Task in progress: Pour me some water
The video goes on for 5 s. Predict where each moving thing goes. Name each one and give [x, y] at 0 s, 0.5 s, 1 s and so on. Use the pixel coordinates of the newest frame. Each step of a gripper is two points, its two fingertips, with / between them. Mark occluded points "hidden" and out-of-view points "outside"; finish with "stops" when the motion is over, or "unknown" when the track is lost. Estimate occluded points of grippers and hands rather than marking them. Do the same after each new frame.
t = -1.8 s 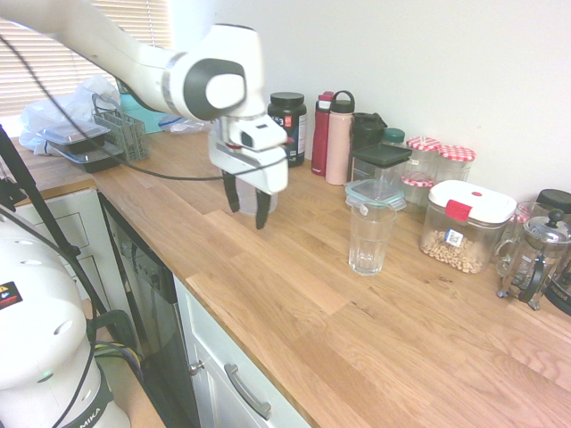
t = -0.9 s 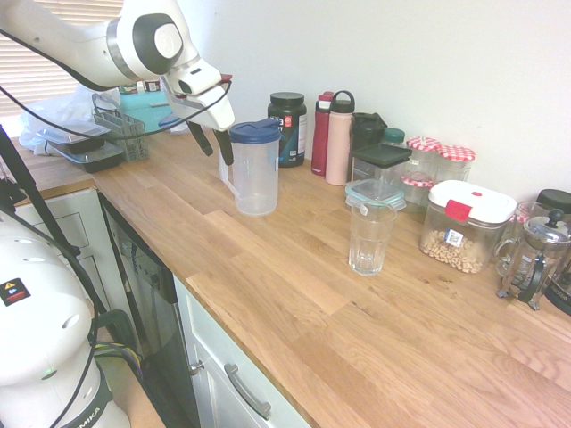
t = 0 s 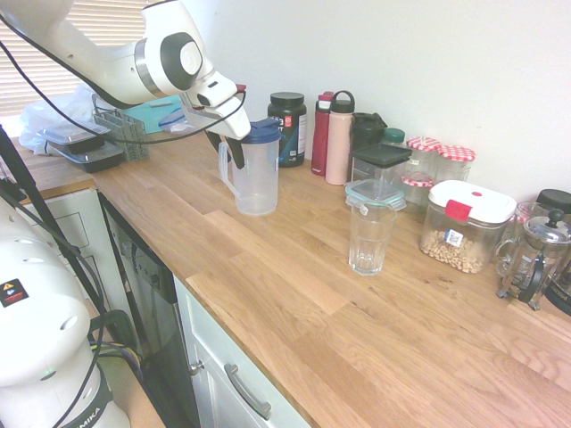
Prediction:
clear pitcher with blue lid: [253, 167] [257, 166] [257, 166] [242, 172] [259, 195] [303, 224] [343, 223] [354, 218] [352, 226] [359, 230] [359, 229]
gripper: [242, 163]/[228, 157] [242, 161]/[235, 159] [238, 164]/[237, 163] [219, 167]/[217, 167] [234, 180]/[231, 180] [293, 249]/[289, 248] [335, 192]/[330, 192] [348, 182]/[343, 181] [341, 179]/[336, 178] [352, 178]/[348, 178] [353, 177]/[349, 177]

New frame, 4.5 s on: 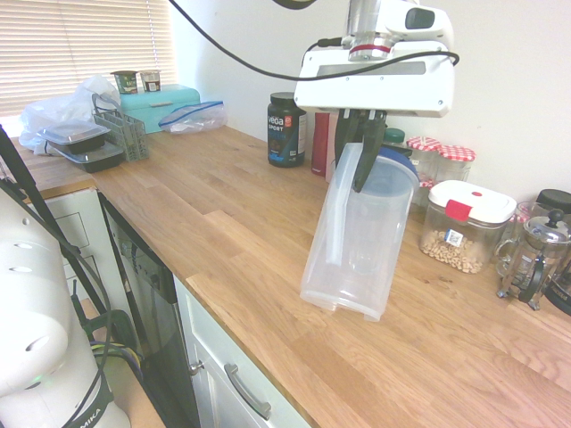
clear pitcher with blue lid: [359, 230] [359, 229] [354, 207] [345, 256] [317, 244] [280, 195] [246, 176] [231, 169] [238, 164] [244, 163] [244, 163]
gripper: [352, 180]/[348, 179] [353, 177]/[349, 177] [344, 158]/[340, 158] [330, 208]/[326, 207] [299, 259]/[295, 257] [260, 183]/[257, 182] [200, 156]/[198, 156] [207, 156]/[205, 155] [224, 156]/[222, 156] stops

